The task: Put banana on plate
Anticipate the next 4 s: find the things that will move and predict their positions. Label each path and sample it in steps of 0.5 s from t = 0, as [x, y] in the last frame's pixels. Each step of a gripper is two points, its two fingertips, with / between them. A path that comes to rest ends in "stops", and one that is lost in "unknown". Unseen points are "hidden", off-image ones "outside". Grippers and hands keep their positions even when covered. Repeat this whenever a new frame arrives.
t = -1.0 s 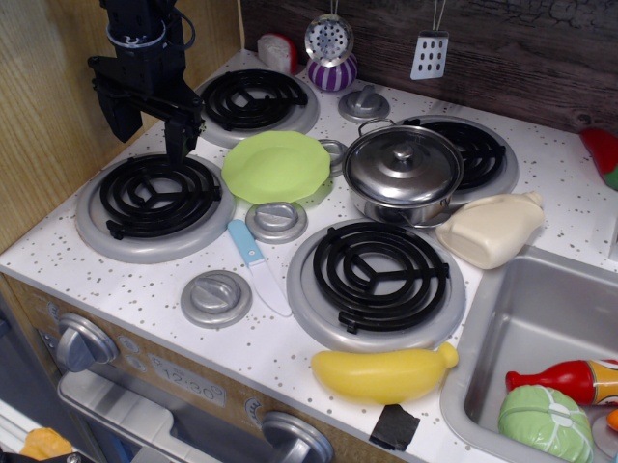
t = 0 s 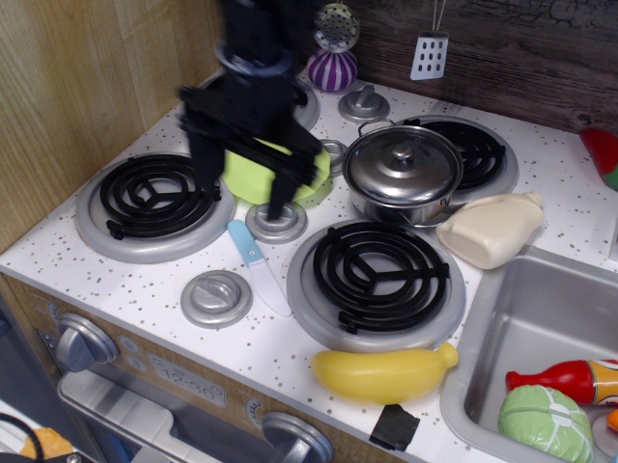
yellow toy banana: [383, 374] [383, 374] [383, 374] [384, 375] [384, 380] [362, 377] [298, 263] [259, 186] [260, 154]
black robot gripper: [207, 189]/[274, 217] [273, 261]/[339, 305] [320, 314]/[386, 368] [336, 337]/[403, 393] [341, 365]/[407, 422] [336, 376]/[383, 419] [277, 265]/[321, 301] [242, 190]/[277, 222] [245, 160]/[271, 188]

